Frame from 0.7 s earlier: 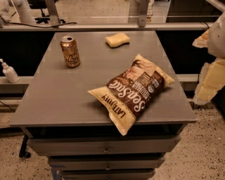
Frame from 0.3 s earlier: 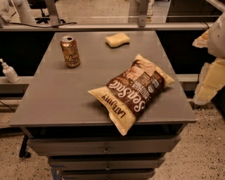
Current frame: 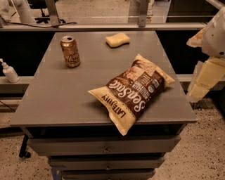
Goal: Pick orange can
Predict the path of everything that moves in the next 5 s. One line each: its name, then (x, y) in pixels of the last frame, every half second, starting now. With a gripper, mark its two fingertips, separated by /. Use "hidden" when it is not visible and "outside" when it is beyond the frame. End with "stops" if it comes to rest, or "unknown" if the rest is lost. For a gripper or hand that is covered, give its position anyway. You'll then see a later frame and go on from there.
robot gripper: (191, 99)/(188, 43) (160, 89)/(164, 41) (129, 78)/(140, 36) (107, 71)/(122, 31) (105, 72)/(119, 30) (91, 73)/(102, 30) (81, 74)/(89, 32) (72, 70)/(84, 32) (69, 65)/(84, 30) (64, 62)/(80, 35) (62, 59)/(73, 41)

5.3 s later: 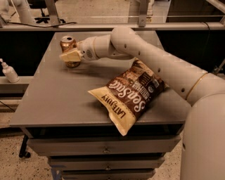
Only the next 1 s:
orange soda can: (70, 52) (68, 47) (65, 42)
robot gripper: (61, 57)/(69, 45) (59, 53)/(67, 40) (57, 48)/(65, 34)

